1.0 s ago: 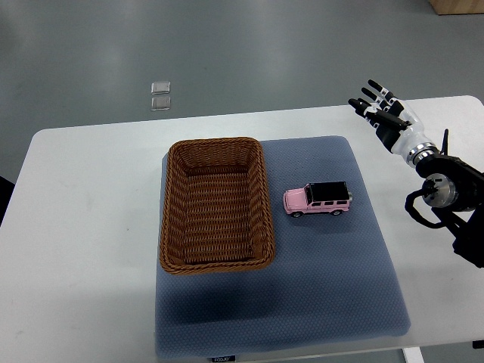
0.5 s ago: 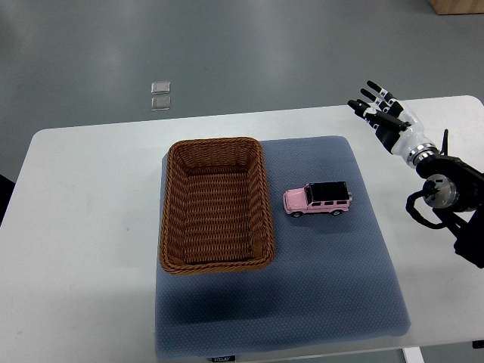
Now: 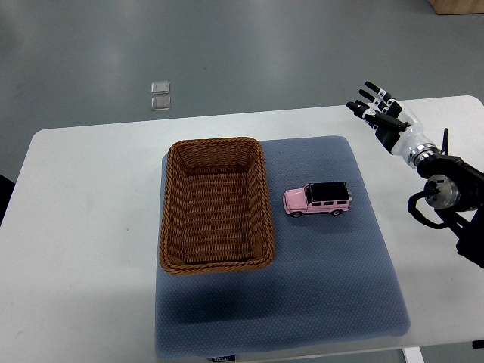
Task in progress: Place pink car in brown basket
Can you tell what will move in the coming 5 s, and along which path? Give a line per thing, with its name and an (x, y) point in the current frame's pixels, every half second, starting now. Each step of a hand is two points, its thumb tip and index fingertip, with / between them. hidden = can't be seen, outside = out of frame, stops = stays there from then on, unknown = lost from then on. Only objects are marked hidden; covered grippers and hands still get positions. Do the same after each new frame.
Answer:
pink toy car: (318, 199) (318, 199) (318, 199) (318, 199) (318, 199) (317, 199) (317, 195) (317, 173) (310, 150) (271, 133) (233, 167)
white and black robot hand: (365, 116)/(348, 104) (340, 126)/(339, 112) (324, 140)/(328, 122) (341, 176)/(311, 140) (338, 202)/(300, 158) (330, 211)/(298, 174) (326, 210)/(298, 180) (326, 187)/(300, 160) (318, 163)/(294, 137) (281, 145)/(256, 118) (244, 173)/(218, 147)

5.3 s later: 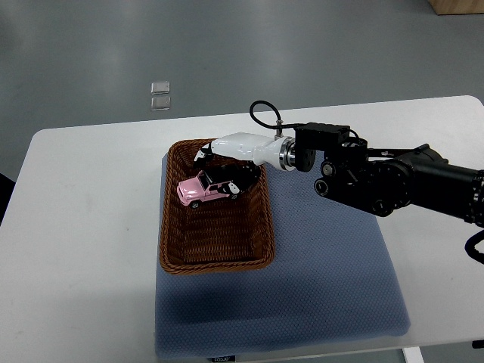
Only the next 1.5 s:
white and black robot hand: (222, 190)/(195, 164) (249, 132)/(240, 88) (311, 98)/(322, 74) (355, 104)/(354, 96)

